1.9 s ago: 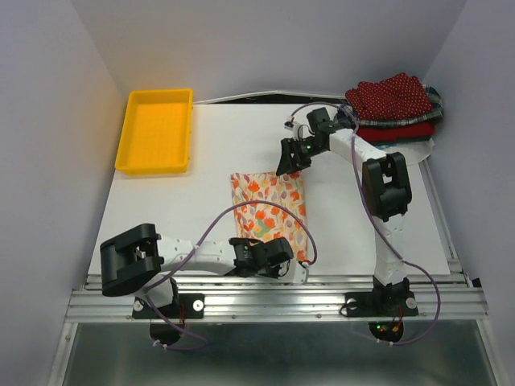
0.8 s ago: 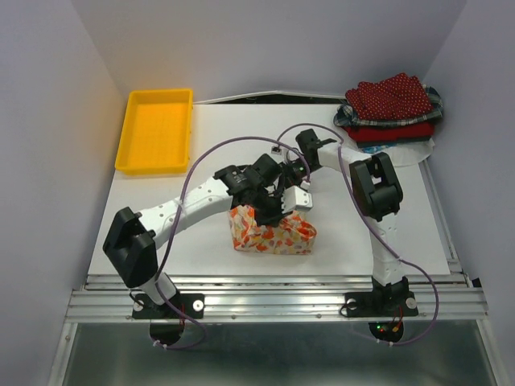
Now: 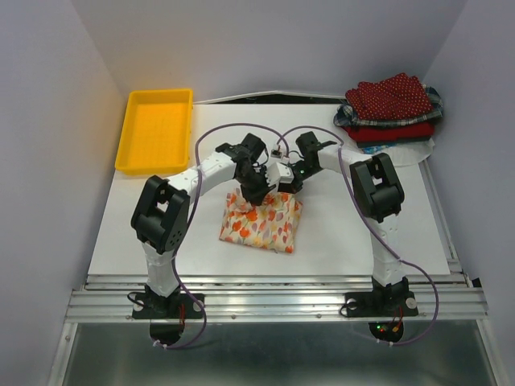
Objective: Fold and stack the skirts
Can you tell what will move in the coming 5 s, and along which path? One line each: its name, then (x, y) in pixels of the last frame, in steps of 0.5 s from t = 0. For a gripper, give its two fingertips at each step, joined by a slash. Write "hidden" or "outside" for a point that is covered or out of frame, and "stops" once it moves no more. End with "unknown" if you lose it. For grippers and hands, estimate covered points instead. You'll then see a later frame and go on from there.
orange floral skirt: (261, 220) (261, 217) (261, 217) (261, 217) (263, 213) (268, 205) (268, 205) (267, 202) (268, 198) (271, 197) (273, 198)
robot's left gripper: (261, 204)/(261, 204) (260, 196)/(260, 200) (252, 160)/(261, 177) (252, 188)/(259, 196) (249, 192)/(256, 195) (237, 160)/(249, 170) (268, 210)/(271, 230) (276, 223)/(277, 235) (280, 216)/(280, 216) (286, 211)/(286, 211) (288, 215)/(288, 215)
robot's right gripper: (278, 201)/(278, 201) (278, 202)/(278, 201) (288, 184)/(295, 178) (300, 175)/(308, 171) (286, 214)/(293, 213) (287, 172)/(298, 169) (321, 190)/(336, 193) (317, 210)/(329, 220) (307, 204)/(316, 217) (292, 196)/(301, 211) (290, 190)/(295, 200)

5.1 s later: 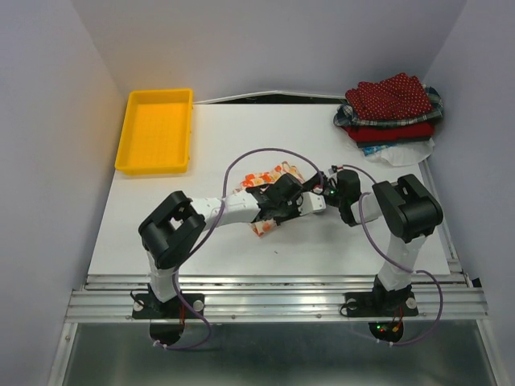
orange floral skirt: (273, 198) (278, 186) (293, 150) (315, 127) (328, 91) (366, 70) (385, 84) (392, 89) stops
robot's left gripper: (289, 214)/(289, 214) (267, 186)/(273, 198) (239, 175)/(247, 187) stops
robot's right gripper: (290, 190)/(295, 198) (298, 176)/(298, 176) (306, 130)/(306, 129) (330, 115)/(330, 115) (341, 82)/(342, 82) (384, 65)/(385, 65) (417, 91)/(417, 91) (409, 93)/(410, 93) (404, 93)/(424, 99) (418, 83)/(440, 89) (419, 94)/(427, 97)

